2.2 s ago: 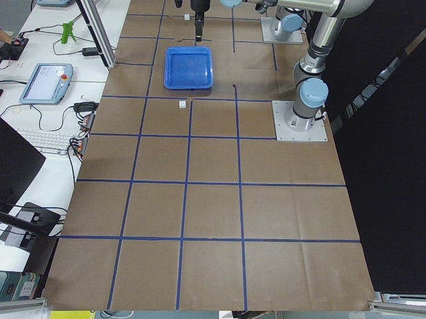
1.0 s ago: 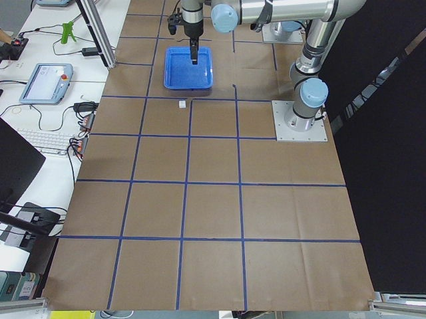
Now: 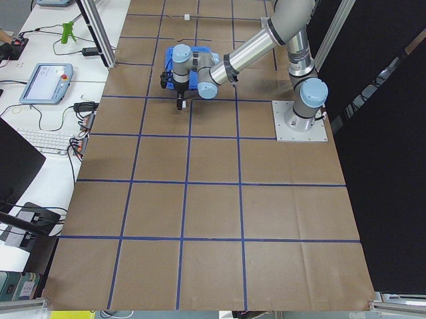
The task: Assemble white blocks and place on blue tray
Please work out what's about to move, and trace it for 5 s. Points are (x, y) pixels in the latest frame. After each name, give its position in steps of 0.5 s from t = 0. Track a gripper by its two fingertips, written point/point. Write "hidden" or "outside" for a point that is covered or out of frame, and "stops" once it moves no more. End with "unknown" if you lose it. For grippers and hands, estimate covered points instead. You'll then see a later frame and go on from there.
small white block: (182, 104) (182, 99) (181, 94) (184, 81) (188, 72) (191, 69) stops
small white block: (187, 17) (187, 17) (187, 17) hidden hidden (187, 17) (186, 17) (186, 16) (184, 13) (182, 9) (182, 17)
right gripper: (180, 110)/(180, 102) (179, 103)/(181, 97) (179, 96)/(182, 92) (181, 82)/(186, 79) (185, 72)/(191, 71) (187, 68)/(195, 68) (186, 67)/(198, 67) (186, 65)/(201, 66) (190, 57)/(208, 55) (198, 43)/(217, 39) (202, 45)/(219, 37)
left gripper: outside outside outside (180, 13)/(195, 13) (181, 14)/(193, 14) (182, 16)/(191, 16) (182, 16)/(190, 16) (182, 15)/(189, 15) (181, 12)/(188, 12) (179, 8)/(186, 8) (179, 15)/(186, 15)

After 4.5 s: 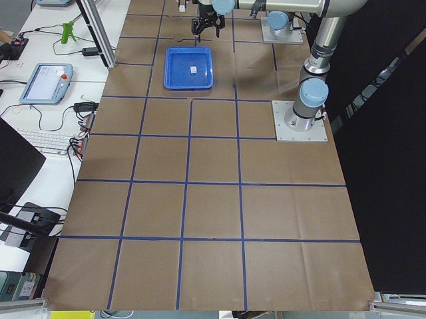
small white block: (182, 9) (182, 18) (185, 39) (188, 54) (190, 60) (192, 65) stops
right gripper: (199, 42)/(218, 37) (202, 45)/(219, 37) (203, 46)/(211, 38) (204, 46)/(207, 37) stops
left gripper: (178, 7)/(186, 7) (179, 16)/(186, 16) (182, 38)/(189, 38) (185, 52)/(192, 52) (187, 58)/(194, 58) (189, 64)/(196, 64) stops

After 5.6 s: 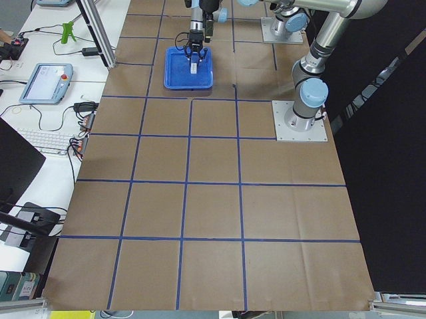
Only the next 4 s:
left gripper: (190, 64)/(198, 64) (183, 59)/(195, 59) (176, 53)/(192, 53) (176, 41)/(192, 42) (180, 26)/(195, 28) (184, 11)/(198, 13) outside outside outside

